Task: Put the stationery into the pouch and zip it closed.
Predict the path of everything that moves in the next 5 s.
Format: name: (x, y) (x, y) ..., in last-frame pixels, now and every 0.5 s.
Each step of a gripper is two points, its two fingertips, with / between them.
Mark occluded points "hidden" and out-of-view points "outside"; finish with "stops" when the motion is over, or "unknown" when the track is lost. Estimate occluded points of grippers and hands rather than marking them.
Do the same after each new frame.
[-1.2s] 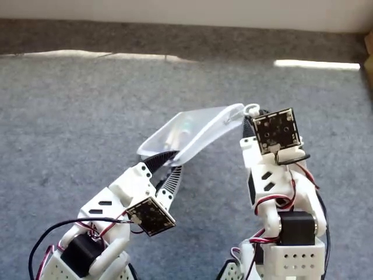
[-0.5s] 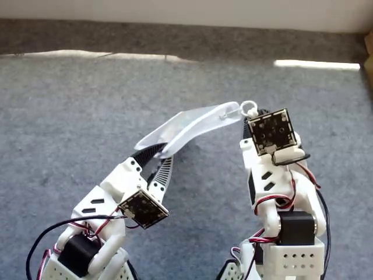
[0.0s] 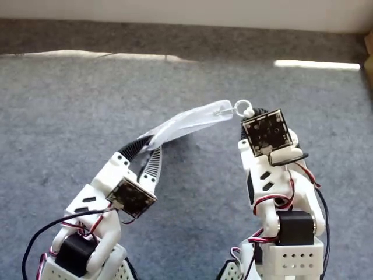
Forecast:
clear zip pouch: (183, 125) (178, 124) (180, 127) (181, 131) (181, 135) (178, 146) (182, 166) stops
left gripper: (154, 135)/(158, 138) (141, 130)/(146, 132) (152, 136)/(160, 144) (164, 142)/(174, 155) (165, 148)/(186, 166) (155, 146)/(182, 169) (128, 150)/(161, 169) (107, 152)/(110, 153) (100, 162)/(103, 163) (103, 166)/(106, 168) (109, 170)/(112, 171)
right gripper: (247, 112)/(252, 109) (244, 111)/(249, 108) (244, 115)/(263, 110) (244, 119)/(278, 111) (244, 121)/(286, 112) (244, 121)/(286, 112) (247, 131)/(290, 119) (244, 154)/(261, 146) (242, 166)/(248, 163) (239, 172)/(243, 170) (235, 177)/(238, 175)

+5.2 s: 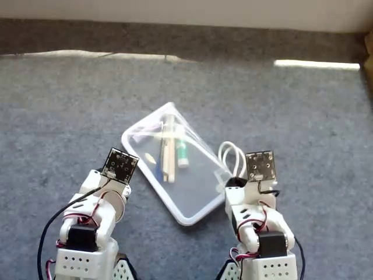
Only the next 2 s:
left gripper: (111, 171)/(114, 172) (109, 182)/(112, 183) (108, 191)/(111, 192) stops

